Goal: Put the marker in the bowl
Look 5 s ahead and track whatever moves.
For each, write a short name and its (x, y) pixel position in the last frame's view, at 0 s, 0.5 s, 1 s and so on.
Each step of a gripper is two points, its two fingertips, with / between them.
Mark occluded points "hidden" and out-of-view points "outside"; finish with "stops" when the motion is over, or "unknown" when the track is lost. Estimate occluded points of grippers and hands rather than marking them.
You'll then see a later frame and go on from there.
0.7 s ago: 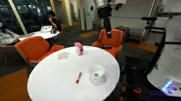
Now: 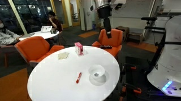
red marker: (79, 78) (79, 78) (79, 78) (79, 78) (79, 78) (79, 78) (79, 78) (77, 77) (82, 75) (88, 72) (93, 69)
gripper: (108, 36)/(109, 38) (96, 41)/(100, 45) (88, 53)/(95, 59) (83, 64)/(93, 68) (78, 72)/(87, 74) (76, 76)/(84, 78) (77, 79)/(80, 80) (75, 80)/(77, 80) (74, 75)/(76, 76) (82, 75)/(84, 76) (90, 69)/(92, 70)

